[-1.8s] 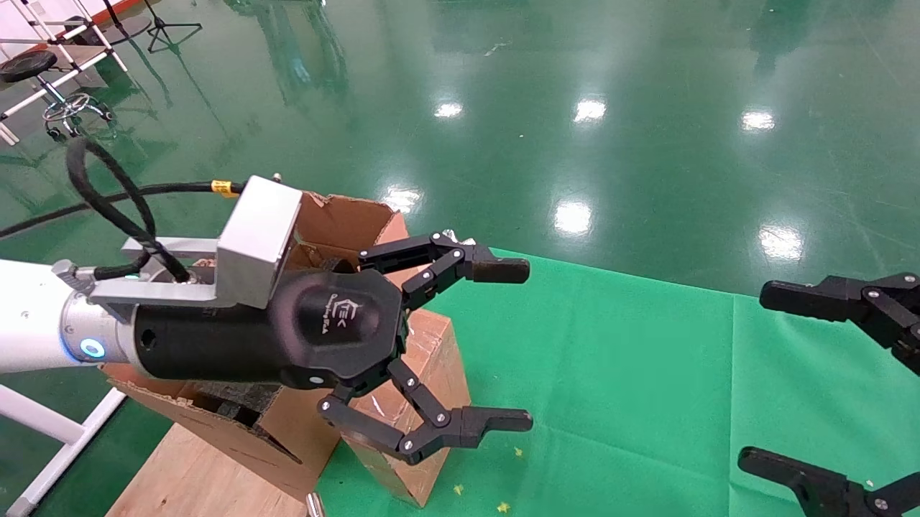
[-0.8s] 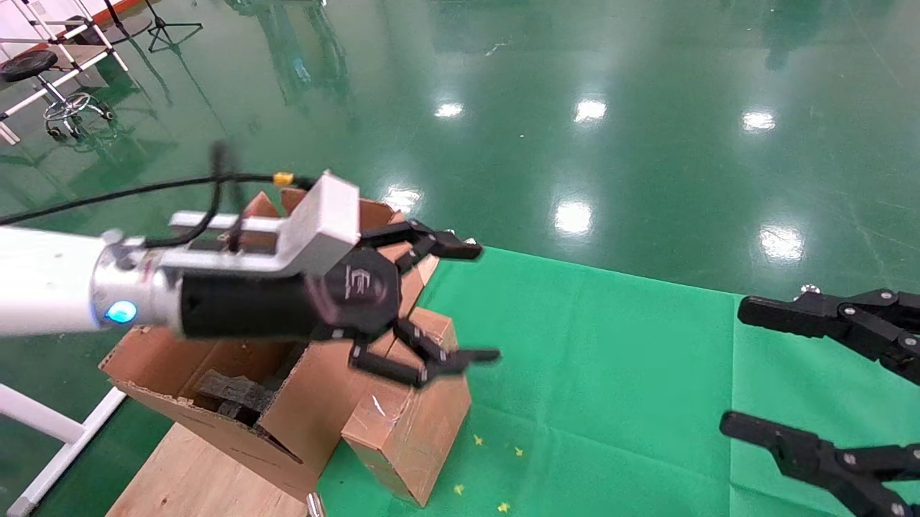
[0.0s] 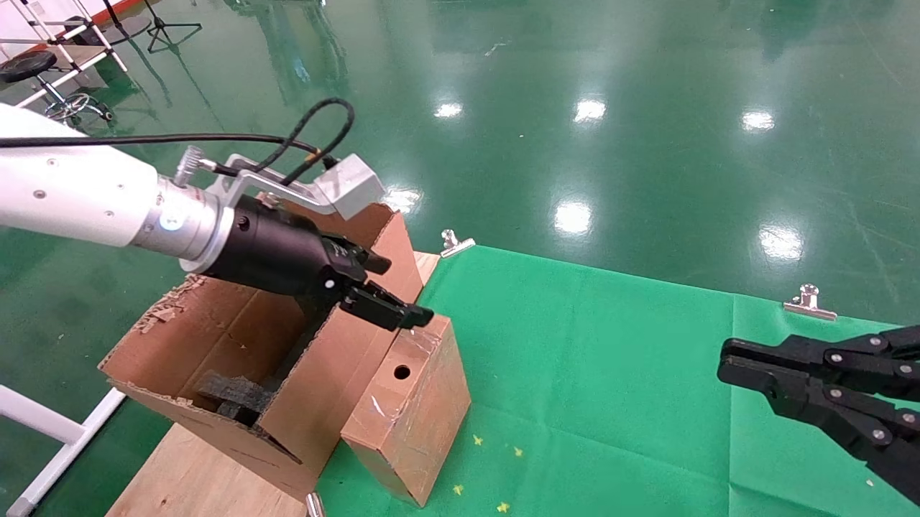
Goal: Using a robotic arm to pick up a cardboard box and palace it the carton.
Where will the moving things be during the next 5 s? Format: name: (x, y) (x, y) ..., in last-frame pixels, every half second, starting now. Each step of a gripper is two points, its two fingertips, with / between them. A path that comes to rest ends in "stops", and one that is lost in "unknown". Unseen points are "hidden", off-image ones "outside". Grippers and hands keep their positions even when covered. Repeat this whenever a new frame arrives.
small brown cardboard box: (408, 406) (408, 406) (413, 406) (414, 410) (416, 414) (422, 377) (318, 254) (238, 244) (231, 303) (232, 312) (234, 322)
robot's left gripper: (432, 323)/(404, 277) (432, 382)/(404, 335) (435, 421)/(411, 368) (435, 421)/(411, 369) (435, 414)/(416, 373) (433, 369)/(423, 349) (332, 195)/(324, 183) (234, 233)/(225, 223) (223, 261)/(213, 254) (222, 284)/(212, 277) (221, 304)/(211, 298)
robot's right gripper: (859, 419)/(862, 393) (859, 410)/(860, 401) (859, 409)/(860, 401) (859, 415)/(861, 396) (865, 443)/(871, 375) (889, 489)/(898, 351) (905, 510)/(913, 343) stops

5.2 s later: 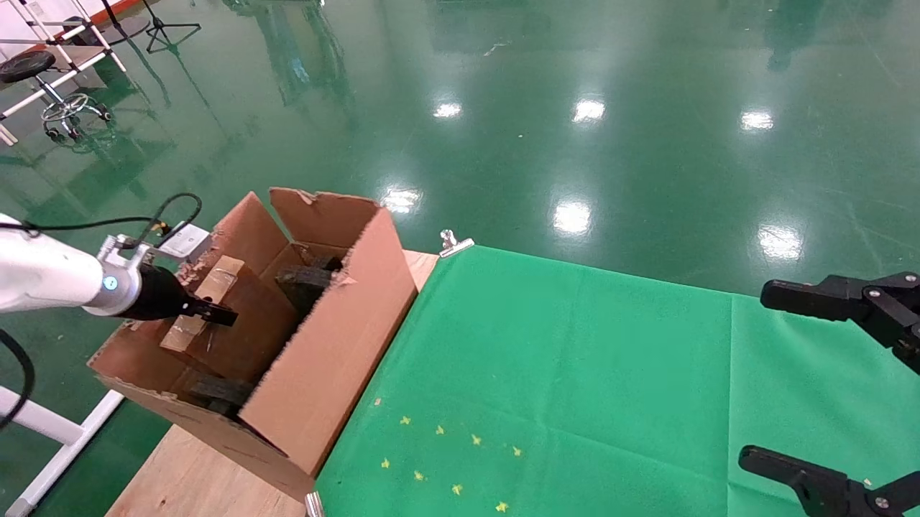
small brown cardboard box: (234, 326) (251, 340) (268, 354) (282, 365) stops
robot's left gripper: (224, 304)/(215, 298) (232, 305)/(222, 299) (243, 298)/(226, 288) (294, 237)/(266, 220) (310, 215)/(278, 193) (369, 222)/(340, 193) (432, 244)/(409, 200) (484, 290)/(469, 222) (520, 386)/(518, 272) (525, 423)/(527, 291) (524, 412)/(524, 285)

